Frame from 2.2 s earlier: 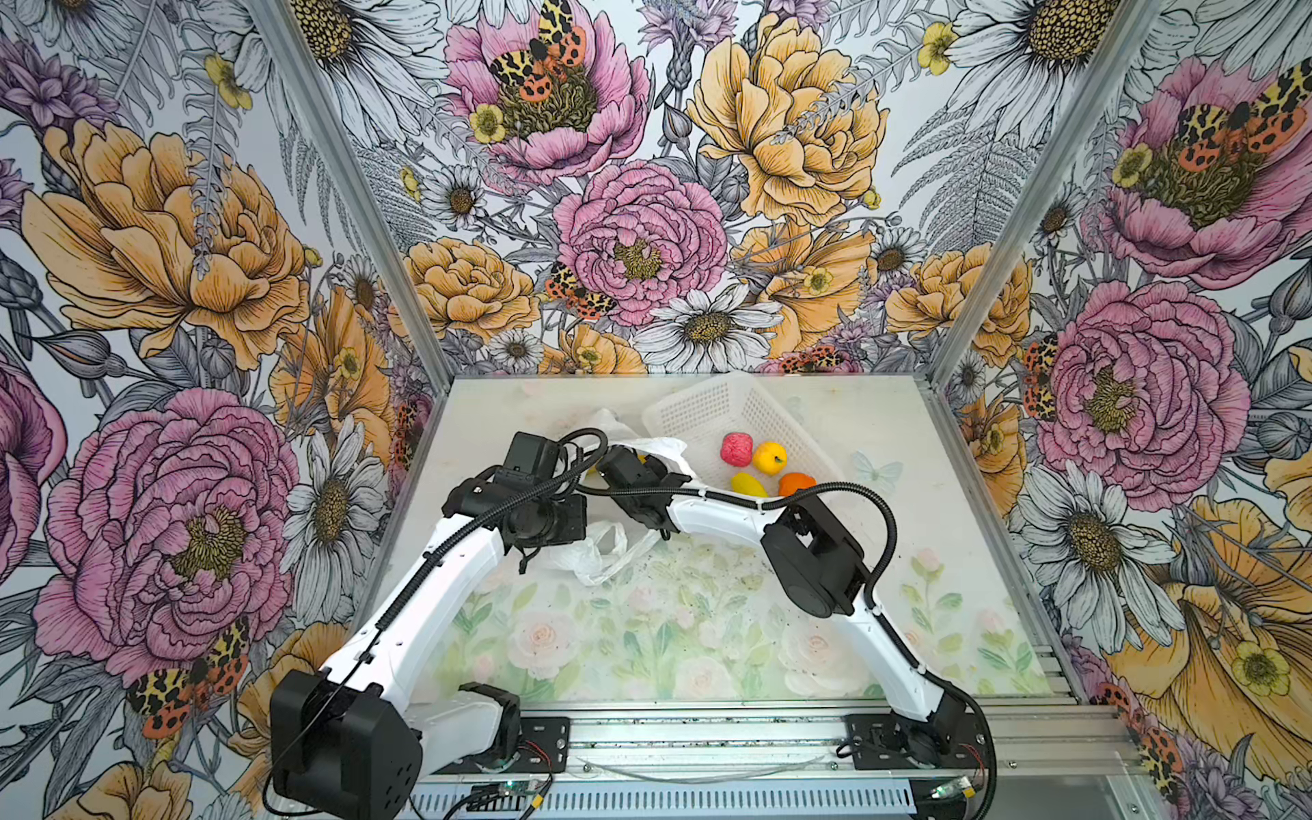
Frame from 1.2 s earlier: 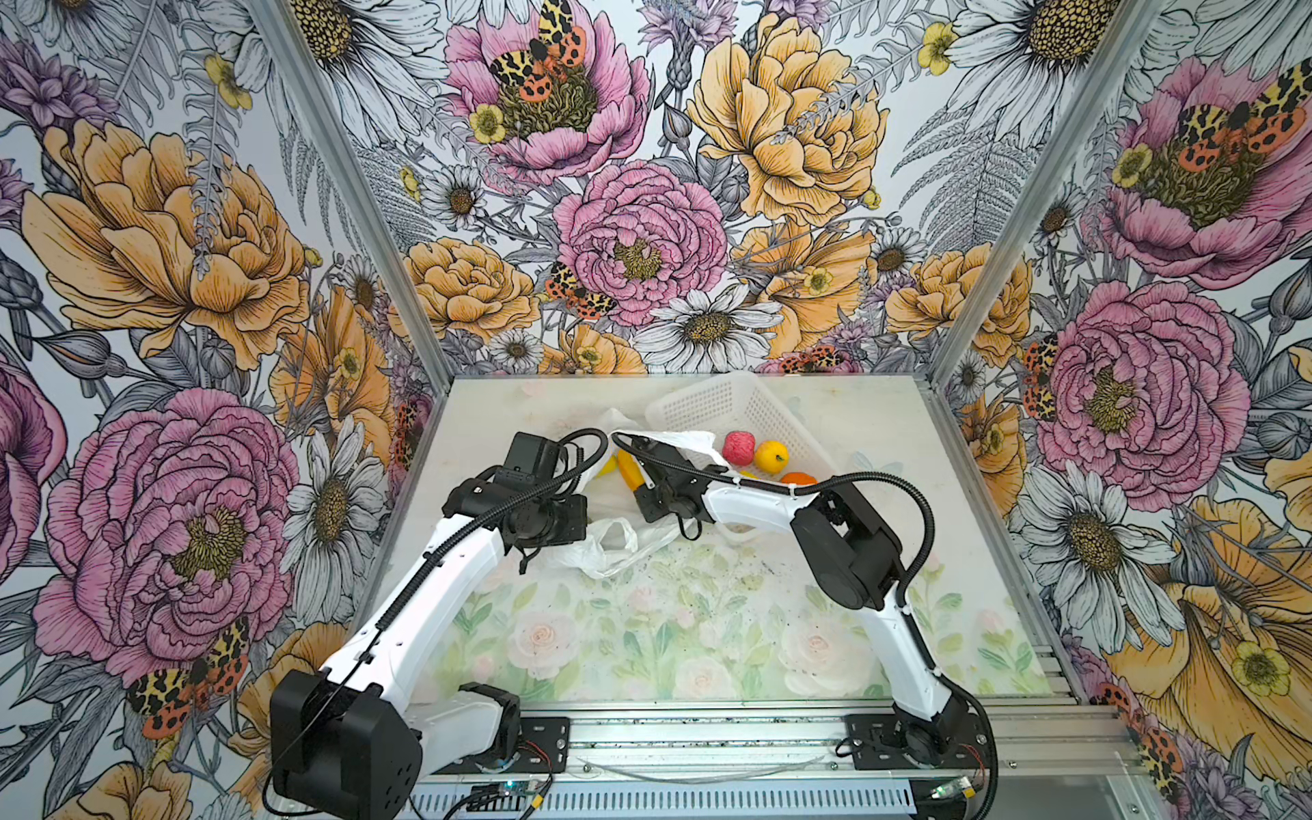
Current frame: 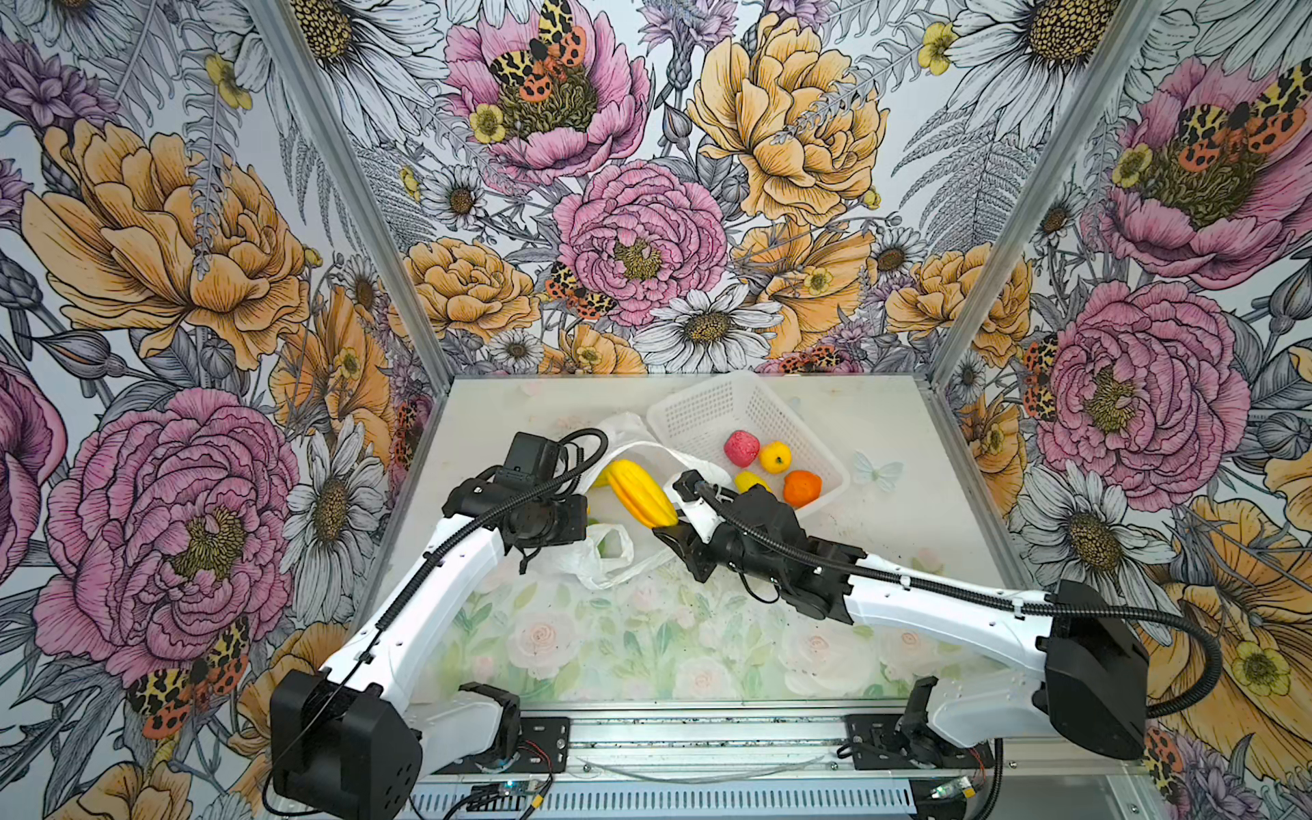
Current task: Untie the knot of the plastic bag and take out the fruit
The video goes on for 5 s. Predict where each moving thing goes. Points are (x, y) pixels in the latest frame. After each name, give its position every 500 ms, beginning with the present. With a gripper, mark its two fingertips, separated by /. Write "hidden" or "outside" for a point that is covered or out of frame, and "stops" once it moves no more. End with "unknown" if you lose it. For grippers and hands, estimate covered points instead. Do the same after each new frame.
ridged yellow-orange fruit: (640, 494) (695, 494) (808, 443) (782, 456) (772, 466) stops
robot's left gripper: (579, 527)/(579, 527) (579, 527)/(579, 527) (579, 527)/(579, 527) (579, 527)/(579, 527) (579, 527)/(579, 527) (579, 527)/(579, 527) (580, 528)/(581, 528) (573, 521)/(574, 521) (572, 496)/(572, 496) stops
robot's right gripper: (654, 531)/(665, 518) (704, 529)/(716, 516) (799, 477)/(813, 476) (775, 478)/(807, 481) (784, 471)/(810, 467) (666, 563)/(678, 540) (630, 515)/(634, 507) (628, 507)/(632, 490) (596, 492)/(604, 462) (582, 495)/(587, 462) (584, 481)/(585, 468)

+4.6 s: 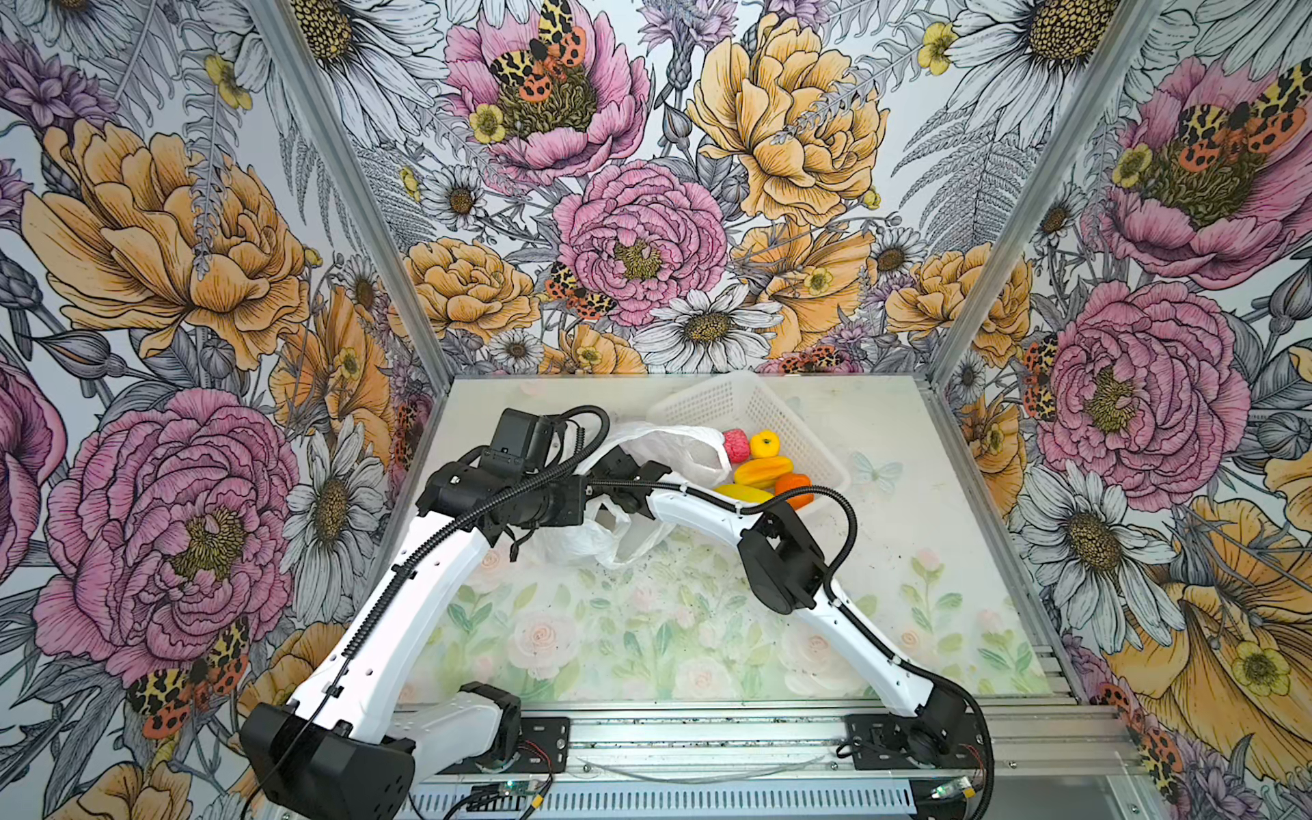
slender yellow fruit: hidden hidden hidden hidden (609, 506) (625, 509) (690, 467) (810, 392) (773, 387) (718, 412) (730, 424)
pink-red round fruit: (732, 447) (732, 447) (732, 447) (732, 447) (732, 447) (732, 447) (732, 447) (732, 447) (732, 447) (702, 453) (691, 455)
robot's left gripper: (579, 504)/(579, 504) (577, 503)/(578, 503) (576, 503)/(577, 503) (568, 501)/(568, 501) (544, 496)/(544, 496) (538, 512)/(538, 512) stops
robot's right gripper: (582, 489)/(585, 467) (587, 478)/(588, 465) (587, 468)/(587, 455) (598, 494)/(599, 483) (624, 507)/(627, 497) (642, 516)/(646, 505) (693, 485)/(700, 475) (807, 413)/(817, 411) (767, 406)/(776, 405) (718, 437)/(725, 435) (722, 454)/(728, 453)

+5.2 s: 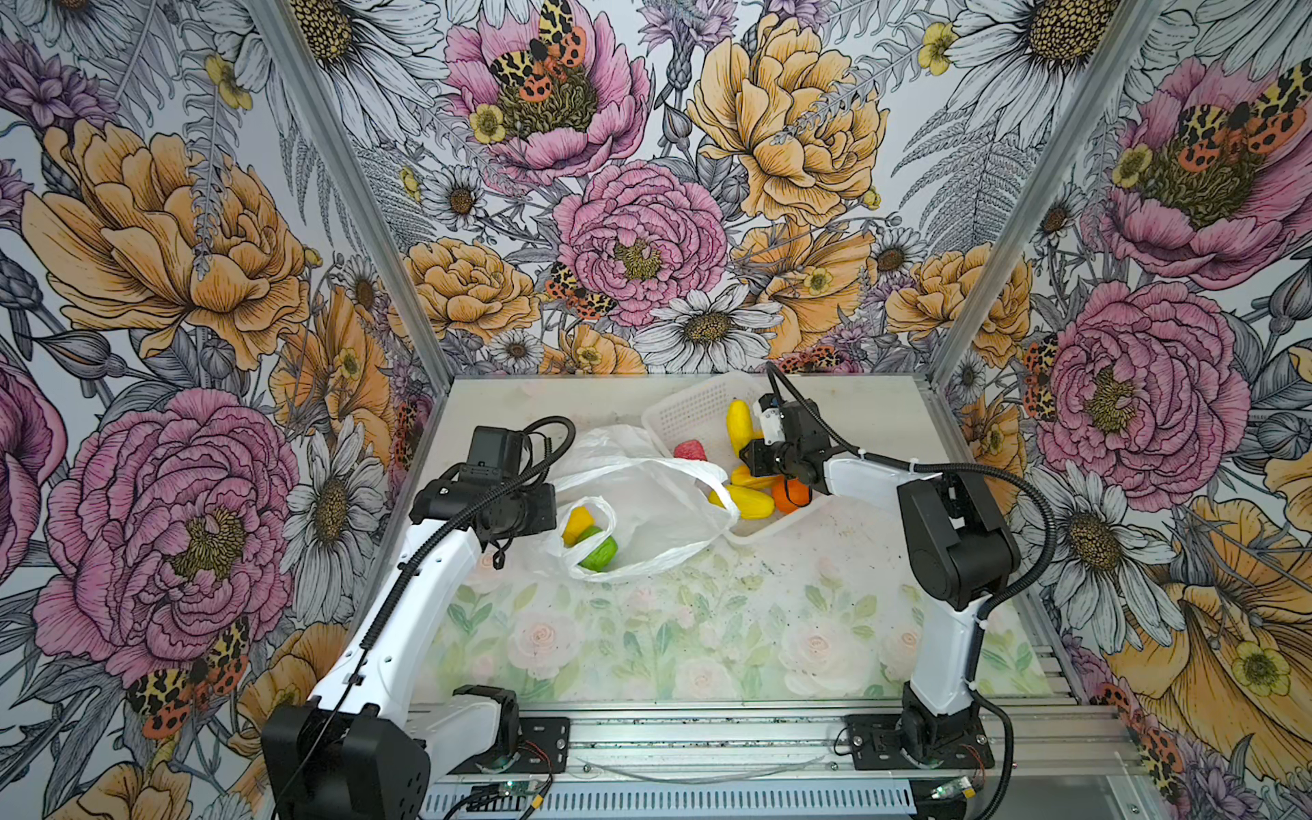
robot's right gripper: (739, 455)/(747, 454) (734, 455)/(754, 453) (778, 434)/(800, 430) (667, 535)/(680, 508) (614, 553)/(619, 538) (620, 539)/(628, 519) (657, 541)/(672, 510) (612, 542)/(616, 531) (630, 542)/(638, 521) (566, 581)/(583, 536) (564, 548)/(592, 512)

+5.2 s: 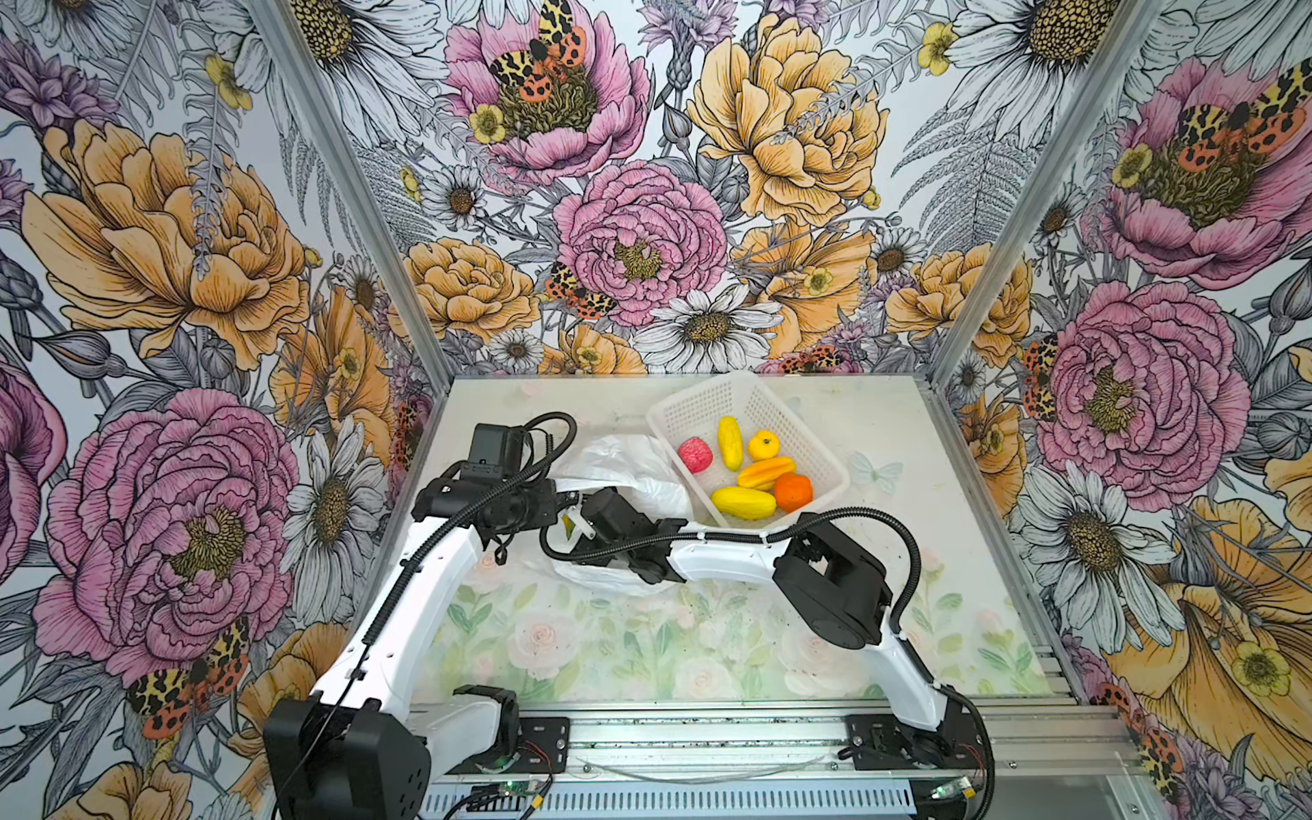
green round fruit: hidden hidden (615, 508) (647, 517) (720, 492) (793, 453) (779, 459) (758, 466) (740, 467) (727, 468) (726, 469)
golden yellow fruit: (572, 521) (582, 525) (599, 535) stops
robot's right gripper: (568, 542)/(595, 510) (596, 542)/(614, 521) (603, 514)/(624, 493) (630, 526)/(649, 499) (714, 484)/(739, 466) (787, 446)/(814, 443) (770, 447)/(792, 449) (743, 450)/(764, 451) (738, 455)/(763, 456) (723, 460)/(752, 459) (733, 462)/(751, 458)

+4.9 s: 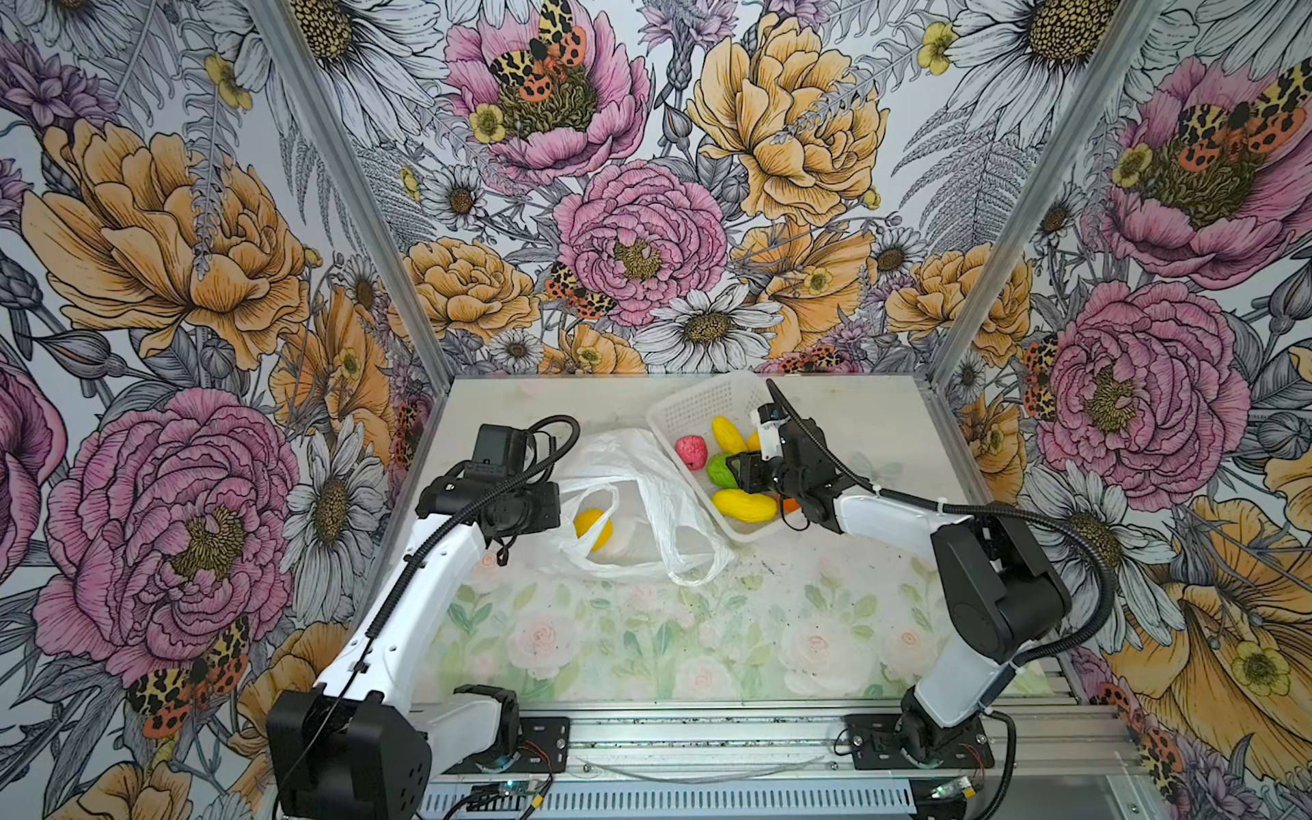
white plastic bag: (636, 508) (634, 508) (627, 505) (619, 501) (617, 502) (613, 498) (604, 494) stops
robot's right gripper: (726, 461)/(746, 459) (688, 513)/(697, 497) (604, 583)/(607, 572) (623, 540)/(628, 530) (572, 600)/(583, 554) (581, 545)/(606, 507) (557, 544)/(584, 511) (573, 546)/(598, 517) (563, 517)/(593, 490) (543, 506)/(567, 489) (587, 509)/(598, 501)

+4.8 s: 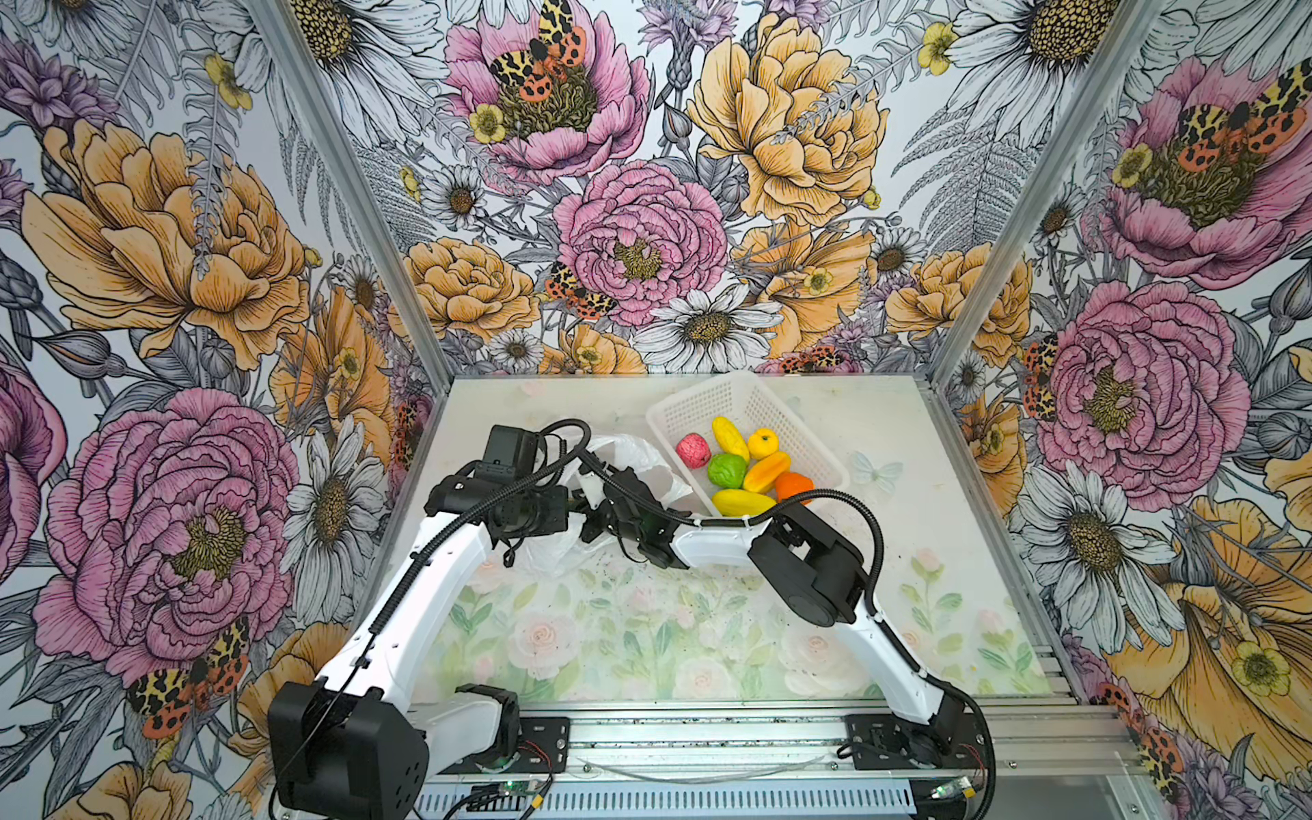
white plastic bag: (601, 502) (606, 502) (597, 505) (578, 512) (566, 518) (605, 510) (591, 507) (578, 503) stops
golden yellow fruit: hidden (574, 502) (578, 500) hidden hidden (597, 519) hidden hidden hidden hidden hidden
robot's left gripper: (559, 516)/(559, 516) (559, 516)/(559, 516) (559, 516)/(559, 516) (559, 517)/(559, 516) (566, 522)/(566, 522) (582, 524)/(582, 524) (566, 568)/(566, 567) (563, 564)/(563, 564) (566, 565)/(566, 565) (567, 565)/(567, 565) (579, 560)/(579, 560)
robot's right gripper: (557, 505)/(574, 494) (602, 506)/(618, 496) (563, 517)/(591, 496) (533, 541)/(561, 516) (547, 529)/(557, 521) (628, 508)/(637, 505) (603, 505)/(628, 494) (554, 523)/(586, 505) (560, 518)/(576, 510) (597, 510)/(613, 501) (554, 496)/(586, 483)

